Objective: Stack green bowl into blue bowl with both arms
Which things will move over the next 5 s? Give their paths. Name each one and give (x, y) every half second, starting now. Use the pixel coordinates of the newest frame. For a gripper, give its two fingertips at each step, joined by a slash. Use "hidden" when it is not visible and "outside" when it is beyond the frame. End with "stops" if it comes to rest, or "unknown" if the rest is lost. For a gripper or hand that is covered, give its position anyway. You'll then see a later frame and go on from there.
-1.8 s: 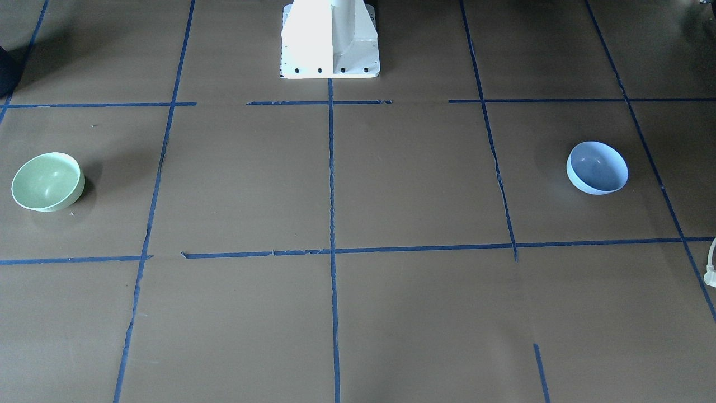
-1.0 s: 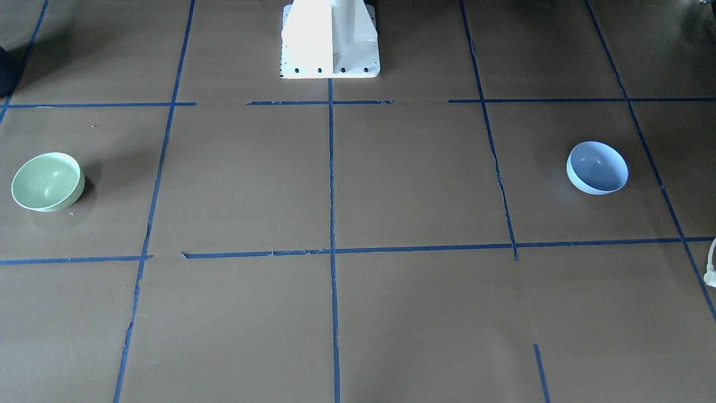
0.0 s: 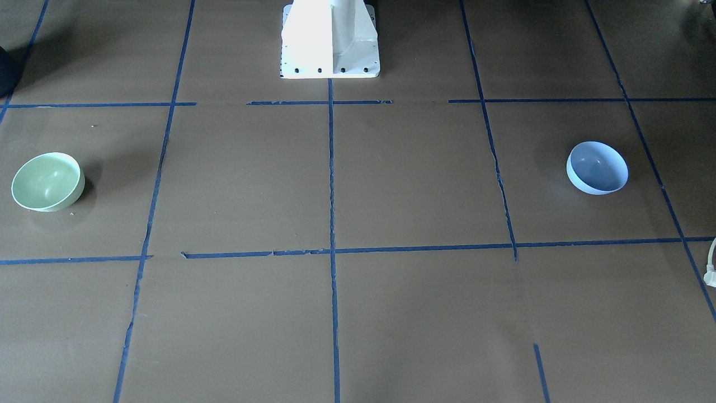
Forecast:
blue bowl: (596, 168) (596, 168) (596, 168) (596, 168) (596, 168) (596, 168) (593, 167) (585, 166) (577, 165) (505, 179) (416, 195)
robot's left gripper: outside outside outside outside/(683, 154) (669, 163)/(633, 159) (646, 169)/(612, 167) (631, 170)/(611, 170) (620, 171)/(614, 171) (596, 166)/(595, 166) (540, 187)/(539, 187) (432, 189)/(430, 189)

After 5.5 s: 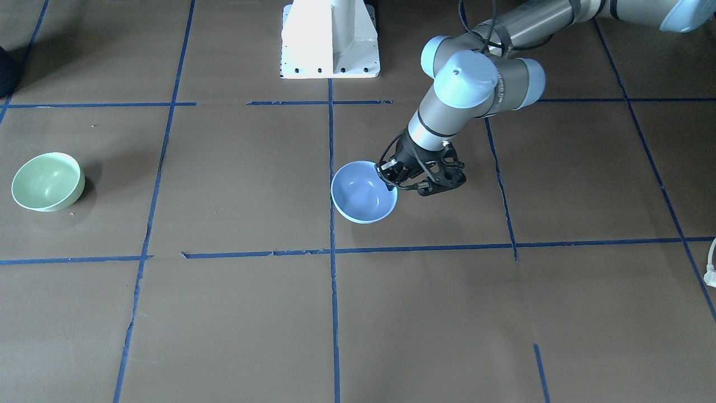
blue bowl: (364, 193) (347, 189) (335, 186) stops
green bowl: (48, 182) (48, 182) (48, 182) (48, 182) (48, 182) (48, 182) (48, 182) (46, 181) (45, 179) (53, 185) (117, 191)
robot's left gripper: (373, 182)/(372, 182) (361, 175)/(359, 175) (379, 170)/(349, 176) (419, 160)/(383, 168) (475, 127)/(434, 133) (531, 117)/(487, 120) (543, 120)/(500, 124) (545, 121)/(502, 126) (551, 119)/(509, 125) (569, 119)/(527, 128) (613, 124)/(568, 131)
robot's right gripper: outside outside outside outside outside (29, 179)/outside (39, 183)/(4, 182) (38, 187)/(14, 186) (31, 184)/(29, 184) (33, 185)/(31, 185) (92, 207)/(91, 207)

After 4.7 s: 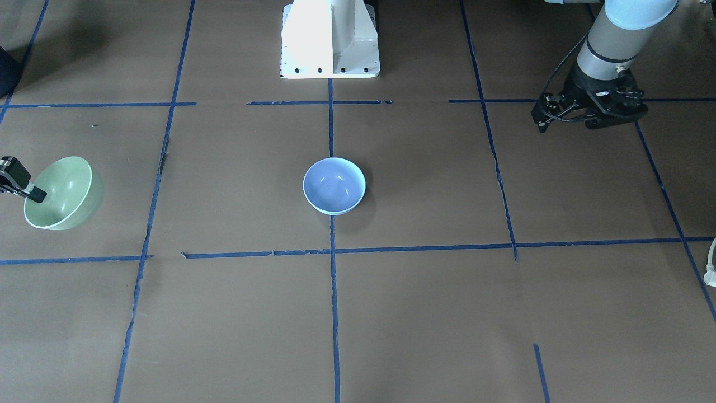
green bowl: (64, 194) (166, 188) (269, 183) (305, 174) (331, 167) (333, 176) (335, 184) stops
robot's left gripper: (582, 120)/(540, 129) (652, 134)/(605, 137) outside/(668, 153) outside/(687, 158) outside/(689, 159) outside/(690, 158) outside/(691, 158) outside/(708, 154) outside outside outside
robot's right gripper: (47, 197)/(46, 197) (157, 205)/(156, 206) (266, 187)/(265, 188) (305, 173)/(304, 173) (308, 174)/(306, 174) (317, 175)/(302, 179) (307, 177)/(275, 185) (226, 195)/(191, 202) (107, 201)/(68, 212) (7, 193)/outside outside

